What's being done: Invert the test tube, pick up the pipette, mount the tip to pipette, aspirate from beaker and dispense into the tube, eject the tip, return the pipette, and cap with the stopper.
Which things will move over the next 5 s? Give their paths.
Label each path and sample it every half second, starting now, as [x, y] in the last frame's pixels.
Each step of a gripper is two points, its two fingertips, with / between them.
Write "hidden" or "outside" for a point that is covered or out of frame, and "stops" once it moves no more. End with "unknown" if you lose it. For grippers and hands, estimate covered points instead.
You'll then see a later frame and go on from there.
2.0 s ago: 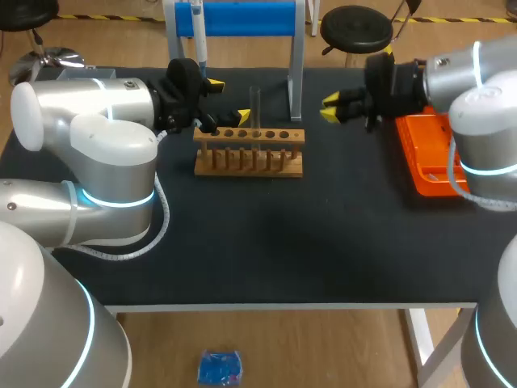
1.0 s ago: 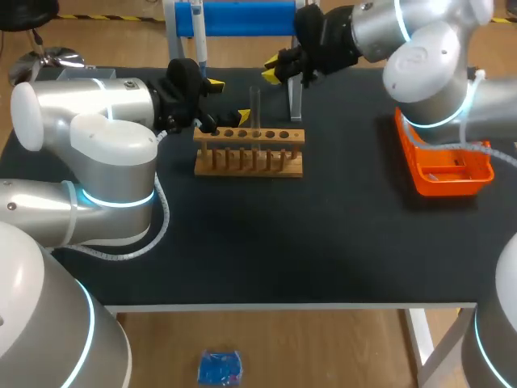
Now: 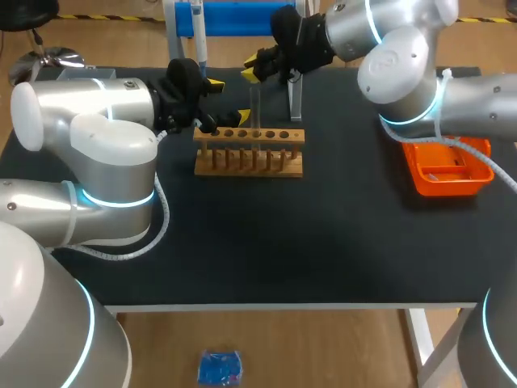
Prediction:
small white stopper: [247, 71] [246, 74] [246, 75] [246, 77] [247, 81] [247, 82] [249, 78] [252, 75] [255, 79] stops
robot's right gripper: [241, 75]/[243, 69] [239, 77]/[240, 72] [240, 81]/[241, 76] [239, 81]/[241, 76] [241, 85]/[242, 80] [241, 88]/[242, 83] [241, 82]/[243, 77] [245, 78]/[247, 73] [249, 84]/[250, 79] stops

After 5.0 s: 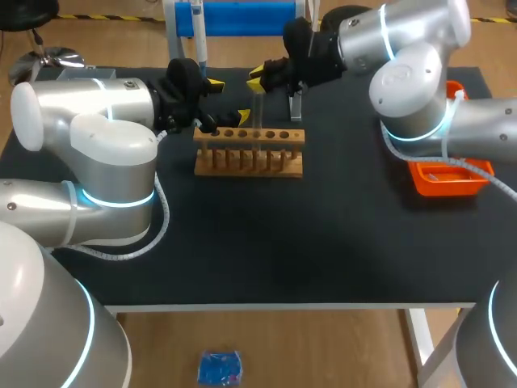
robot's right gripper: [247, 85]/[248, 79] [247, 86]/[249, 80] [248, 84]/[250, 79] [248, 83]/[249, 78] [247, 83]/[249, 78] [247, 87]/[249, 82] [248, 90]/[249, 85] [247, 93]/[252, 76] [259, 86]/[261, 60] [268, 80]/[265, 65] [259, 70]/[259, 70]

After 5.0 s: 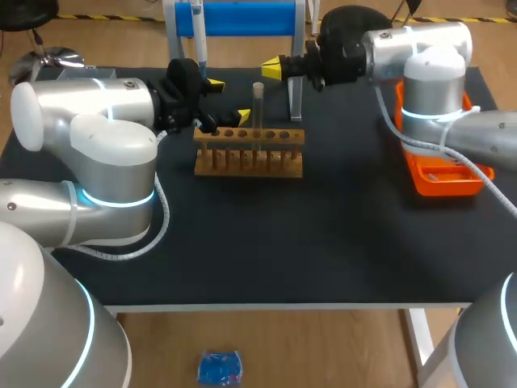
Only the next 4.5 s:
robot's right gripper: [259, 70]/[259, 70] [253, 72]/[253, 72] [251, 76]/[251, 76] [250, 81]/[250, 80] [250, 82]/[250, 82] [251, 83]/[251, 83] [254, 78]/[254, 78] [261, 71]/[261, 71] [280, 80]/[279, 72] [293, 101]/[290, 74]

